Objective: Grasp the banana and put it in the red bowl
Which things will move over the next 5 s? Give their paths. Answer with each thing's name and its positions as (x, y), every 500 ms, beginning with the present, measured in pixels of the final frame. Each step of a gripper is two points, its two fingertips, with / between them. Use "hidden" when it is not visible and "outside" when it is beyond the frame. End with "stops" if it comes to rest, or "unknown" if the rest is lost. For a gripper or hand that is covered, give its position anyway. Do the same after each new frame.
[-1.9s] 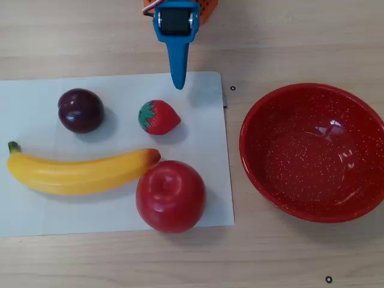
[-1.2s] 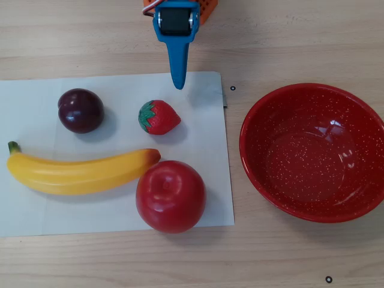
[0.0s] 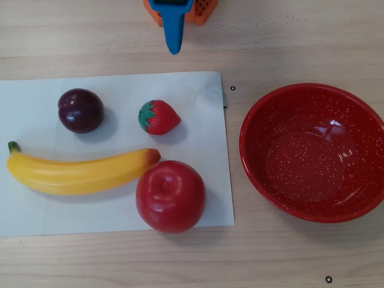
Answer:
yellow banana: (82, 174) (82, 174) (82, 174) (82, 174) (82, 174) (82, 174) (82, 174) (84, 168) (86, 158) (78, 149) (92, 124)
blue robot gripper: (175, 53)/(175, 51) (134, 56)/(136, 54) (96, 74)/(101, 69) (78, 124)/(90, 96) (60, 174)/(80, 123) (47, 214)/(72, 146) (59, 214)/(76, 148) (71, 203)/(79, 149) (79, 184)/(80, 149) (69, 176)/(74, 139) (85, 151)/(91, 113)

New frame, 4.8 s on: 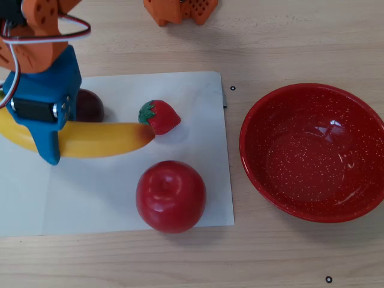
yellow banana: (67, 136) (130, 106) (192, 75) (255, 61) (304, 107) (313, 128) (331, 143) (327, 143) (325, 142) (323, 144) (323, 145)
blue robot gripper: (54, 164)/(65, 125) (131, 131)/(130, 94) (208, 99)/(195, 64) (285, 81)/(259, 49) (346, 118)/(307, 92) (350, 137)/(310, 114) (350, 142)/(305, 120) (296, 113)/(281, 99) (241, 59)/(234, 51) (190, 9)/(189, 6) (178, 30)/(178, 27)

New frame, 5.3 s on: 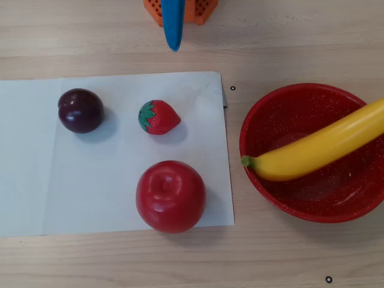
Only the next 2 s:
blue robot gripper: (175, 50)/(175, 47) (178, 96)/(178, 90) (178, 91)/(178, 86) stops

